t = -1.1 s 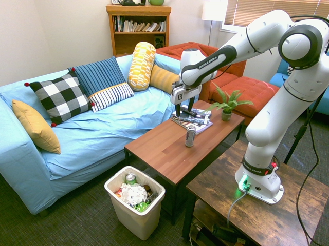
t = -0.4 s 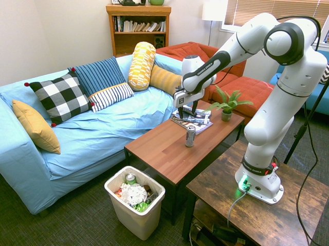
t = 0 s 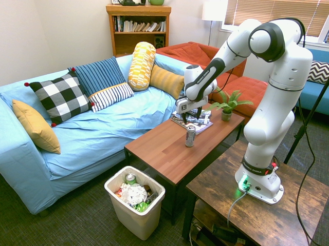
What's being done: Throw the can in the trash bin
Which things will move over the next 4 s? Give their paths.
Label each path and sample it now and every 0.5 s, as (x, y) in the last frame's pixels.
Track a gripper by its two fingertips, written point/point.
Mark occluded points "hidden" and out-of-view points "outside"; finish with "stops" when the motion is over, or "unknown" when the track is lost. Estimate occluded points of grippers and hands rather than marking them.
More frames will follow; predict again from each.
silver drink can: (190, 136) (190, 136) (190, 136) (190, 136) (191, 136) (189, 139) (167, 154) (146, 168) (134, 177)
robot gripper: (186, 124)/(197, 119) (186, 131)/(198, 126) (185, 135)/(197, 131) (185, 136)/(197, 132) (187, 136)/(197, 132) (184, 139)/(192, 135) (162, 155)/(170, 150) (141, 170)/(149, 164) (128, 180)/(136, 173)

